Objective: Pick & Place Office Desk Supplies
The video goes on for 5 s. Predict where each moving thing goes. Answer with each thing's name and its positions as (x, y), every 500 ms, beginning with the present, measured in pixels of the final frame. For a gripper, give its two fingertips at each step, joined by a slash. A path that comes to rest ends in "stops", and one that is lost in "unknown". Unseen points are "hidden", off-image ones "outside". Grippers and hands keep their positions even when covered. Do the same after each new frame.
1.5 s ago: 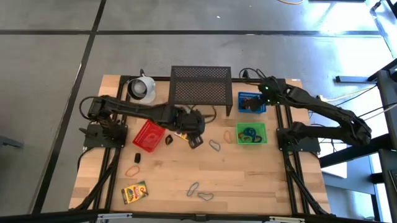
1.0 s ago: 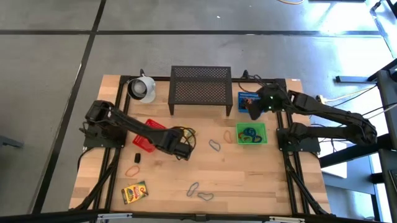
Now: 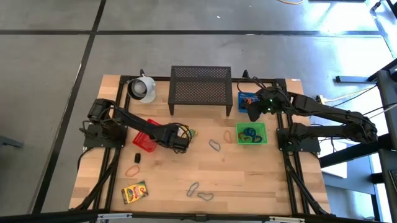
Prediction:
black hair claw clip: hidden hidden hidden (228, 131) (231, 123) (232, 117) (230, 115) hidden hidden hidden hidden
robot's left gripper: (169, 141)/(174, 143) (174, 143)/(174, 143) (213, 147)/(213, 147) (230, 132)/(230, 132) (232, 122)/(232, 122) (232, 120)/(232, 120) (232, 117)/(232, 117) (228, 111)/(230, 117) (216, 107)/(222, 113) (201, 112)/(207, 117) (172, 145)/(178, 150)
robot's right gripper: (246, 108)/(251, 104) (246, 108)/(251, 105) (240, 127)/(238, 121) (238, 134)/(234, 125) (232, 125)/(230, 115) (230, 117)/(229, 110) (229, 114)/(229, 113) (230, 108)/(230, 108) (246, 102)/(246, 102) (249, 103)/(249, 103) (247, 103)/(253, 100)

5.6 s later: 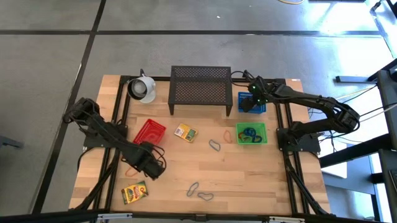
black oblong hair clip: hidden hidden hidden hidden (210, 129) (228, 114) (233, 111) (231, 109) (232, 105) hidden hidden
robot's left gripper: (141, 163)/(148, 165) (136, 160)/(143, 162) (140, 164)/(140, 164) (172, 158)/(172, 158) (215, 133)/(215, 133) (228, 119)/(228, 119) (232, 113)/(232, 113) (232, 110)/(232, 110) (231, 106)/(231, 108) (219, 95)/(222, 102) (215, 94)/(220, 100)
robot's right gripper: (245, 103)/(253, 99) (244, 104)/(252, 100) (244, 104)/(252, 100) (243, 101)/(248, 97) (235, 119)/(236, 114) (237, 120)/(232, 109) (232, 113)/(229, 103) (230, 106)/(230, 104) (229, 104)/(229, 104) (235, 92)/(235, 92) (252, 98)/(252, 98)

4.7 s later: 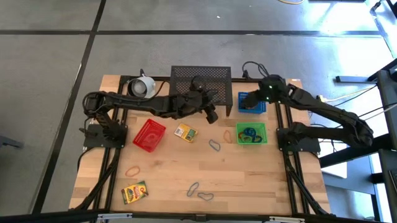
robot's left gripper: (216, 94)/(220, 100) (209, 95)/(214, 101) (186, 117)/(190, 123) (149, 157)/(153, 163) (138, 168)/(143, 173) (137, 174)/(140, 176) (135, 171)/(137, 173) (134, 171)/(138, 174) (134, 174)/(137, 176) (141, 172)/(141, 172) (175, 151)/(175, 151)
robot's right gripper: (248, 93)/(248, 93) (251, 100)/(253, 99) (248, 101)/(255, 98) (249, 95)/(257, 93) (247, 96)/(254, 94) (245, 98)/(252, 95) (242, 100)/(249, 97) (241, 100)/(248, 98) (241, 100)/(247, 98) (240, 100)/(247, 98) (228, 102)/(232, 97)

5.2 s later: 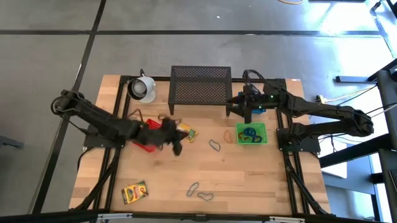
orange hair tie: hidden (210, 105) (217, 106) (219, 106) (219, 106) hidden hidden hidden hidden hidden (246, 105)
robot's left gripper: (189, 135)/(189, 135) (205, 106)/(205, 106) (221, 104)/(221, 104) (221, 104)/(221, 105) (221, 104)/(221, 105) (217, 101)/(219, 108) (213, 96)/(216, 103) (206, 97)/(210, 103) (191, 123)/(195, 128) (186, 143)/(188, 151) (192, 173)/(192, 181)
robot's right gripper: (225, 108)/(226, 101) (221, 117)/(220, 107) (216, 115)/(217, 105) (216, 111)/(217, 106) (217, 108)/(217, 108) (221, 101)/(221, 101) (241, 87)/(241, 87) (251, 97)/(251, 97) (248, 102)/(252, 101) (247, 100)/(255, 97) (240, 109)/(248, 105)

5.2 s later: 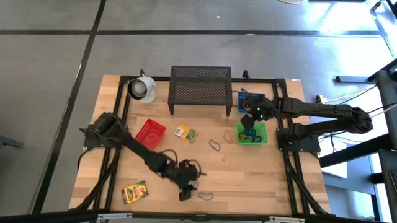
gray hair tie: (192, 189) (192, 189) (192, 189) (192, 188) (196, 184) hidden hidden hidden (195, 180) (198, 176) (205, 157)
robot's left gripper: (196, 182)/(196, 190) (193, 183)/(194, 192) (190, 180)/(190, 185) (193, 183)/(193, 183) (201, 176)/(201, 176) (195, 183)/(195, 188) (192, 171)/(191, 179) (195, 172)/(193, 179) (196, 174)/(193, 181) (194, 178)/(194, 179) (205, 158)/(205, 158)
robot's right gripper: (241, 118)/(248, 112) (244, 127)/(251, 120) (244, 129)/(251, 122) (244, 130)/(251, 123) (243, 130)/(250, 123) (243, 132)/(250, 125) (241, 131)/(248, 124) (241, 131)/(248, 124) (241, 131)/(248, 124) (241, 130)/(248, 123) (236, 131)/(242, 124)

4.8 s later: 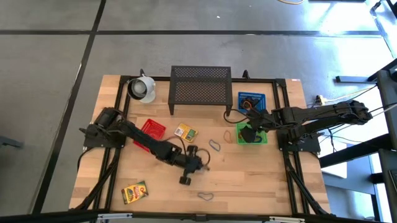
gray hair tie: (201, 170) (211, 137) (216, 129) (221, 121) (226, 113) hidden hidden hidden hidden hidden hidden
robot's left gripper: (199, 170)/(199, 170) (212, 137)/(212, 137) (219, 119)/(219, 119) (222, 112)/(222, 112) (223, 111)/(223, 111) (223, 109)/(223, 110) (217, 100)/(220, 107) (215, 103)/(219, 110) (212, 114)/(215, 121) (209, 129)/(210, 136) (213, 140)/(213, 147)
robot's right gripper: (240, 130)/(247, 124) (227, 137)/(228, 127) (223, 132)/(223, 120) (222, 123)/(224, 112) (223, 116)/(224, 111) (224, 113)/(224, 113) (244, 94)/(244, 94) (256, 97)/(256, 97) (252, 100)/(256, 99) (247, 103)/(258, 100) (246, 105)/(255, 102)

